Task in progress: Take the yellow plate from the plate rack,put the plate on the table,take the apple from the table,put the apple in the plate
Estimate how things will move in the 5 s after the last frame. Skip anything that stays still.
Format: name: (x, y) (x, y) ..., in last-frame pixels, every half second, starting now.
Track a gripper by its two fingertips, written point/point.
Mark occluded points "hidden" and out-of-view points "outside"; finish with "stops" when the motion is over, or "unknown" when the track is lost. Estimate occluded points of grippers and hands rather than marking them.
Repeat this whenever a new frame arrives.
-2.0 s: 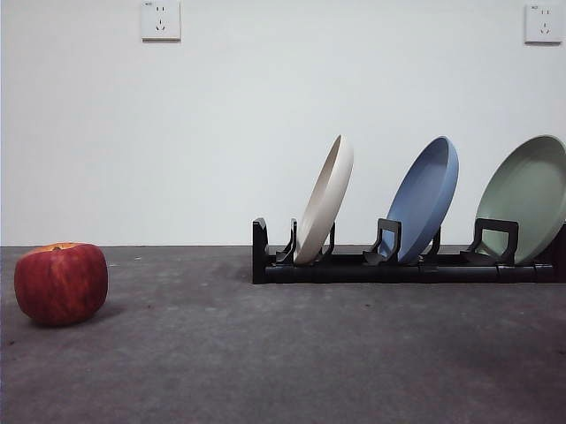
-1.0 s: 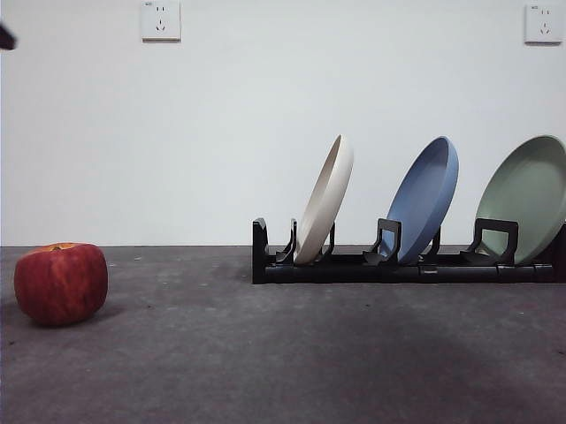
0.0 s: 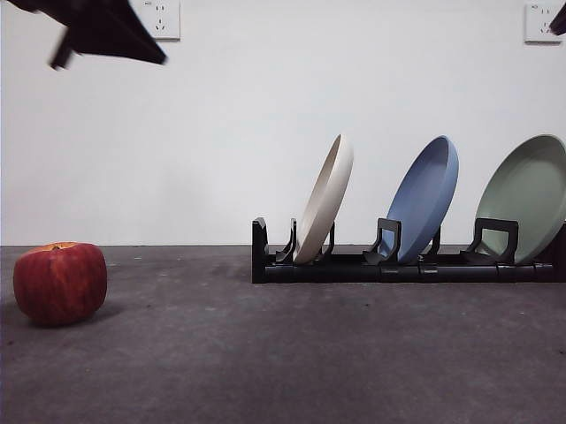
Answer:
pale yellow plate: (325, 200) (325, 200) (325, 200) (325, 200) (325, 200) (325, 196) (332, 119) (319, 68) (336, 103) (269, 259) (229, 335)
left gripper: (167, 58)/(164, 64) (291, 103)/(274, 125) (341, 111)/(299, 146) (366, 135)/(318, 167) (358, 164)/(331, 176) (354, 161)/(344, 163) (357, 62)/(347, 63) outside (410, 86)/(398, 78) (312, 272)/(308, 261) (279, 388)/(276, 371)
right gripper: (550, 27)/(555, 34) (528, 55)/(531, 60) (520, 64)/(524, 70) (529, 77)/(532, 83) (530, 78)/(533, 84) (530, 78)/(533, 84) (526, 76)/(531, 83) (509, 62)/(513, 68) outside outside outside

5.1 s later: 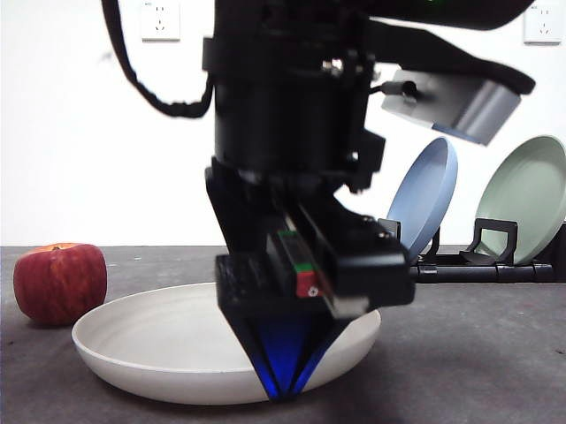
red apple: (61, 284) (61, 284) (61, 284) (61, 284) (61, 284) (61, 284) (67, 276) (125, 249) (209, 216) (242, 299) (242, 298)
left gripper: (283, 400)/(279, 382) (226, 79)/(188, 77) outside outside outside outside outside outside outside outside outside
right gripper: outside outside (301, 29)/(322, 51) (112, 50)/(197, 108) (41, 169)/(136, 195) (4, 252)/(98, 263) (20, 276)/(110, 273) (84, 248)/(168, 242) (172, 215)/(253, 205) (204, 300)/(285, 285) (201, 297)/(290, 288)

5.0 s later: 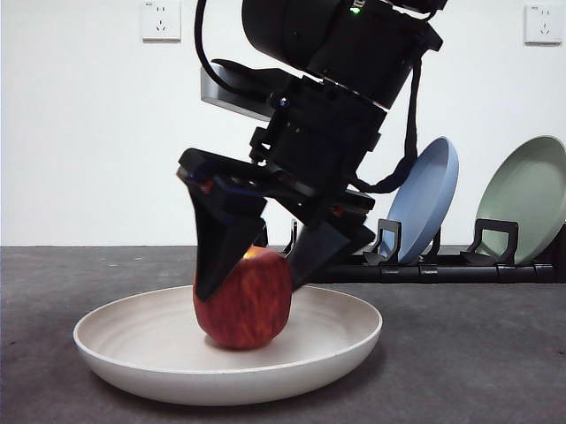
right gripper: (201, 300)/(289, 290) (209, 228)/(309, 236) (338, 36)/(431, 87) outside outside outside outside outside outside outside outside

